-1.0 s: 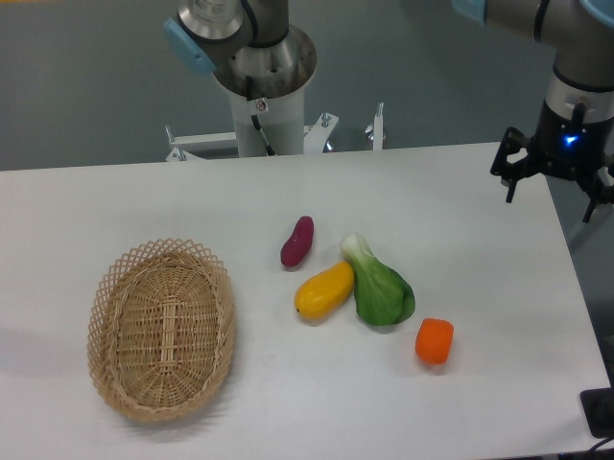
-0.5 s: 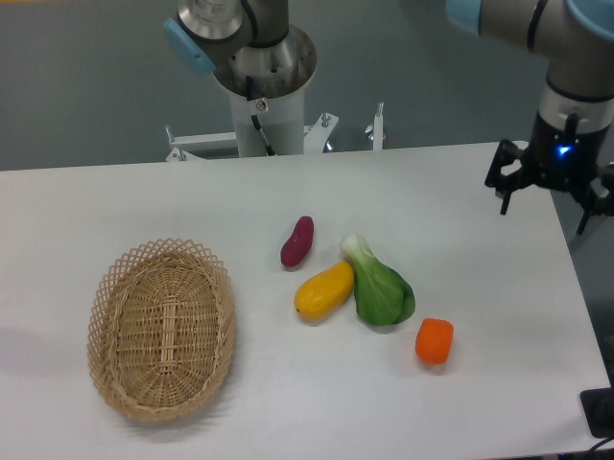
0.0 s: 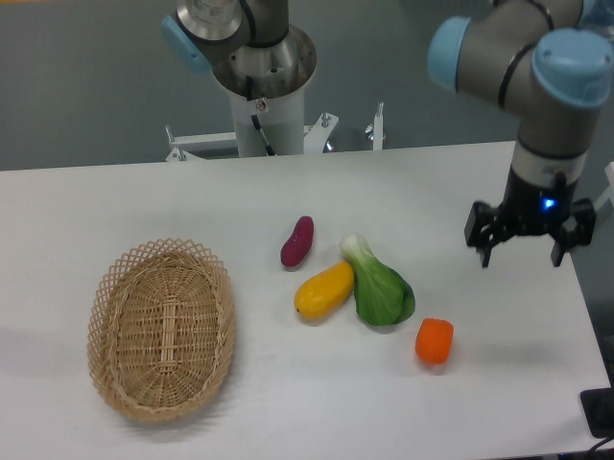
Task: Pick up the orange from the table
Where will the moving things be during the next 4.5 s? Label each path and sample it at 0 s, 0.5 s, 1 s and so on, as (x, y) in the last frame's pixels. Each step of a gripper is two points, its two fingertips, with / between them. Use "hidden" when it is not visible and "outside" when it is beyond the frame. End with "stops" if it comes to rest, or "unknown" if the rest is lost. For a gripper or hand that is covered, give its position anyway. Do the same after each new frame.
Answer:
orange fruit: (434, 341) (434, 341) (434, 341) (434, 341) (434, 341) (434, 341) (442, 342) (452, 342) (442, 325) (406, 280)
gripper: (551, 256)/(485, 257) (541, 320)/(478, 315) (486, 340)/(431, 320) (466, 343)/(414, 323) (460, 349)/(410, 329) (456, 347)/(417, 332) (452, 346)/(421, 334) (459, 345)/(430, 334) (482, 334)/(449, 323) (412, 284)/(381, 269)

